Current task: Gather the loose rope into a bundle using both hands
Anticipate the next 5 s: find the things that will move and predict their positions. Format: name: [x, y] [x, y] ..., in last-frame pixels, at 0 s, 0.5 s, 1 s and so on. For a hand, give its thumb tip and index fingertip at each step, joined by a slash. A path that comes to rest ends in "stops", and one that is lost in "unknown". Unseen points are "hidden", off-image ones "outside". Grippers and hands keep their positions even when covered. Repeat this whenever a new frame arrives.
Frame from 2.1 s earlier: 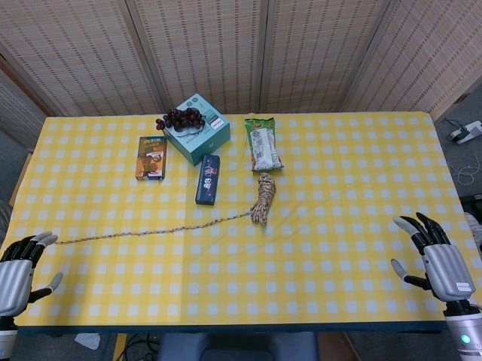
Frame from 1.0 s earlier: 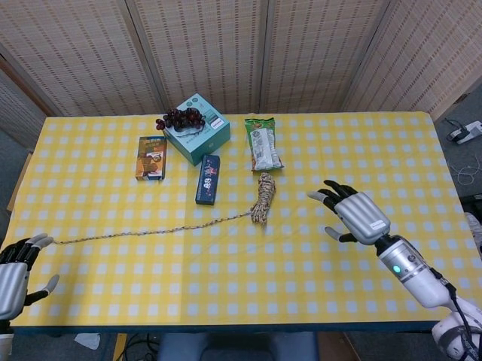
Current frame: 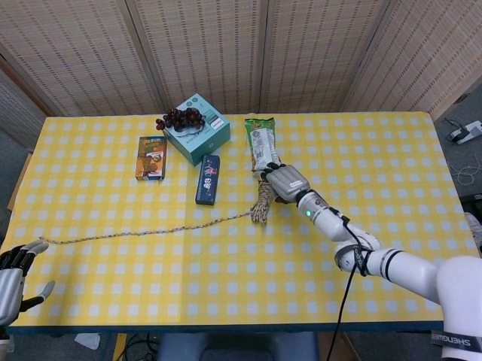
braided rope: [258, 205] [258, 205] [253, 204] [246, 202] [246, 202] [246, 203] [248, 211] stops
right hand: [271, 195]/[254, 174] [279, 208]/[264, 191] [274, 221]/[254, 202] [261, 219]/[241, 195] [265, 210]/[243, 176] [262, 209]/[239, 175] [267, 214]/[250, 183] [267, 214]/[250, 185] [265, 213]/[254, 194] stops

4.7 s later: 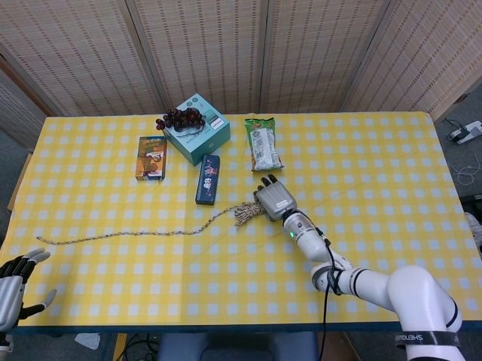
left hand: [55, 290]/[50, 254] [56, 290]/[52, 254] [52, 283]/[47, 247] [62, 260]/[61, 228] [81, 245]/[82, 220] [97, 237]/[100, 218] [99, 242]/[103, 227] [104, 241]/[104, 231] stops
right hand: [264, 213]/[255, 196] [264, 213]/[255, 197] [266, 213]/[258, 195] [269, 210]/[264, 191] [271, 210]/[267, 191] [272, 211]/[268, 192] [271, 212]/[268, 193] stops

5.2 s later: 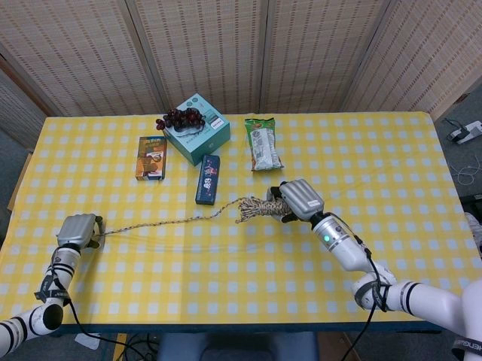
braided rope: [253, 208] [251, 206] [241, 200] [221, 194] [203, 196] [180, 204] [168, 214] [173, 220] [185, 213] [192, 203] [201, 185]
left hand: [102, 239]/[103, 232] [99, 235]/[100, 228] [96, 220]/[96, 216] [112, 205]/[113, 200] [147, 194]/[148, 189] [167, 183]/[169, 177] [166, 172]/[168, 167] [143, 163]/[144, 157] [121, 170]/[122, 164] [113, 189]/[114, 185] [111, 202]/[111, 197]
right hand: [272, 215]/[268, 196] [270, 213]/[267, 194] [258, 209]/[256, 189] [236, 204]/[234, 184] [213, 206]/[212, 186] [188, 214]/[186, 193] [177, 224]/[173, 203] [182, 233]/[176, 209] [193, 228]/[190, 202] [199, 218]/[197, 190] [207, 200]/[207, 171]

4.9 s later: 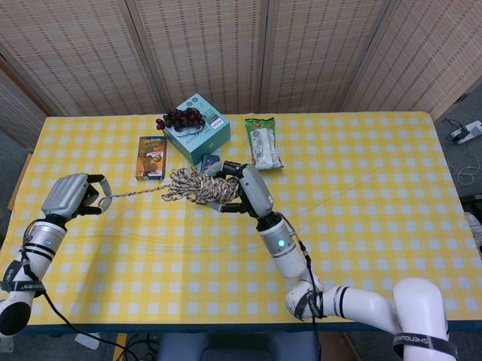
braided rope: [200, 187] [203, 176] [192, 179] [178, 190] [170, 205] [159, 220] [154, 235] [155, 241] [154, 241] [158, 232] [163, 219]
left hand: [109, 199]/[110, 195] [116, 211]/[117, 206] [132, 201]/[133, 196] [157, 202]/[159, 196] [157, 192]/[159, 185] [159, 178]/[160, 170] [165, 168]/[166, 161] [157, 161]/[158, 155] [145, 160]/[145, 153] [136, 174]/[136, 168] [128, 186]/[128, 181]
right hand: [207, 202]/[206, 174] [208, 191]/[211, 162] [197, 195]/[198, 167] [188, 202]/[186, 177] [179, 216]/[175, 193] [169, 233]/[161, 211] [163, 248]/[155, 226] [163, 256]/[156, 232] [163, 256]/[158, 231] [166, 247]/[161, 220] [170, 234]/[169, 206]

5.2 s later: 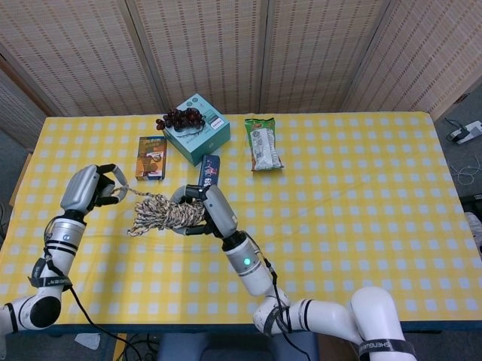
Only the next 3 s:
braided rope: [166, 213] [174, 202] [181, 195] [195, 190] [222, 189] [251, 194] [275, 199]
left hand: [125, 190]/[126, 185] [120, 201]/[121, 197] [116, 209]/[116, 205] [105, 211]/[104, 205] [77, 213]/[77, 197] [47, 228]/[40, 207] [36, 255]/[29, 230]
right hand: [172, 228]/[172, 200] [177, 217]/[180, 189] [184, 210]/[187, 182] [197, 205]/[202, 178] [225, 203]/[229, 176] [255, 209]/[258, 181] [276, 214]/[280, 187]

